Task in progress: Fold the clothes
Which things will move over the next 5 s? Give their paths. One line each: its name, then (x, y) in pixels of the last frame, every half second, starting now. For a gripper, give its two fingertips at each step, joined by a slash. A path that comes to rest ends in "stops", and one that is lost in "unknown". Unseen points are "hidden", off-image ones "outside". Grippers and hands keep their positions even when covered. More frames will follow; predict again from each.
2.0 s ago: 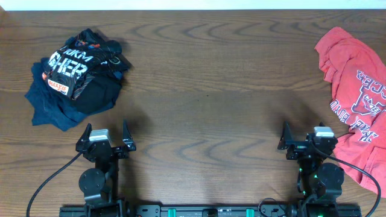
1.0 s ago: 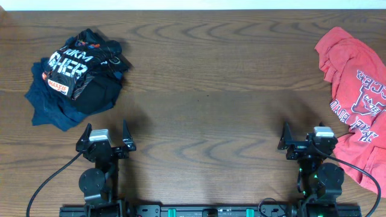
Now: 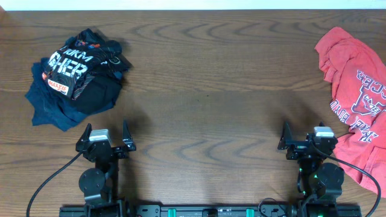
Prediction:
robot's right gripper: (286, 122)/(319, 123) (286, 122)/(319, 123) (286, 122)/(319, 123) (286, 122)/(319, 123) (286, 122)/(319, 123) (286, 122)/(319, 123) (286, 122)/(319, 123) (291, 121)/(325, 124) (291, 121)/(325, 125) (295, 121)/(329, 127) (298, 110)/(332, 114)

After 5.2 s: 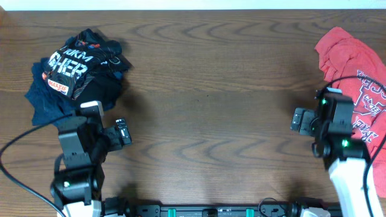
red soccer T-shirt: (364, 107) (364, 107) (364, 107) (336, 106) (300, 105) (273, 109) (273, 109) (273, 109) (274, 109) (265, 109) (243, 107)
robot's left gripper: (93, 125)/(125, 120) (95, 124)/(127, 119) (95, 124)/(127, 119) (95, 124)/(128, 119) (95, 123)/(127, 117) (99, 122)/(130, 116) (147, 111)/(172, 114) (180, 100)/(203, 106) (197, 103)/(216, 110) (214, 104)/(214, 105) (178, 39)/(178, 39)
robot's right gripper: (299, 113)/(332, 119) (323, 130)/(348, 147) (329, 146)/(347, 158) (324, 141)/(324, 141) (231, 114)/(232, 114) (226, 99)/(252, 91) (282, 107)/(312, 112) (288, 110)/(318, 118) stops

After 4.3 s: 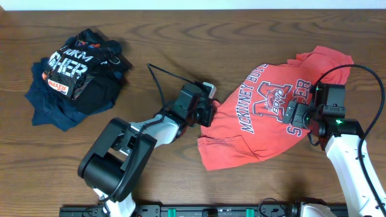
red soccer T-shirt: (274, 109) (252, 108) (230, 106) (209, 105) (208, 105) (206, 106) (219, 75) (222, 64) (229, 62) (227, 75) (226, 89)
robot's left gripper: (214, 106)/(216, 108) (189, 51)/(190, 51) (171, 117)/(172, 117) (168, 149)/(169, 149) (169, 146)/(170, 146) (171, 140)/(172, 140) (145, 57)/(146, 57) (135, 46)/(136, 47) (136, 15)/(137, 15) (137, 66)/(138, 66) (137, 49)/(137, 49)
robot's right gripper: (288, 110)/(318, 118) (288, 109)/(318, 117) (288, 109)/(317, 117) (261, 104)/(286, 102) (239, 86)/(260, 82) (249, 92)/(249, 92) (322, 29)/(322, 29) (324, 44)/(324, 44) (331, 19)/(331, 19) (332, 49)/(332, 49) (322, 39)/(322, 39)

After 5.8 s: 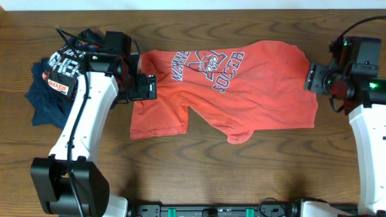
robot's left gripper: (124, 94)/(153, 93) (122, 100)/(149, 100) (139, 103)/(145, 103) (146, 111)/(147, 110) (142, 97)/(143, 97) stops
robot's right gripper: (307, 76)/(333, 81) (303, 93)/(328, 100) (303, 95)/(328, 101) (294, 110)/(317, 118) (278, 118)/(297, 124) (284, 120)/(289, 123) (292, 116)/(300, 120) (298, 126)/(308, 133) (301, 123)/(301, 123) (321, 93)/(321, 93) (300, 71)/(302, 71)

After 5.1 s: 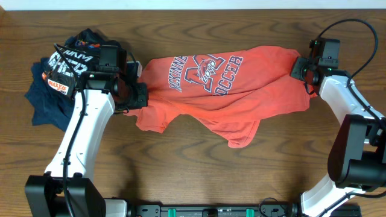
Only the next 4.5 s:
red soccer T-shirt: (226, 90) (225, 90) (224, 90) (226, 91) (234, 95) (242, 98) (247, 93) (243, 61) (239, 40) (242, 78)
robot's left gripper: (142, 99)/(143, 99) (142, 99)/(143, 99) (142, 99)/(143, 99) (142, 99)/(143, 99) (143, 99)/(144, 99) (120, 70)/(121, 70) (125, 54)/(126, 54) outside (140, 12)/(141, 12) (165, 120)/(166, 120)
robot's right gripper: (296, 67)/(304, 69) (299, 98)/(317, 104) (292, 103)/(308, 109) (299, 106)/(299, 106) (316, 92)/(316, 92) outside outside (374, 12)/(374, 12) outside (349, 114)/(349, 114)

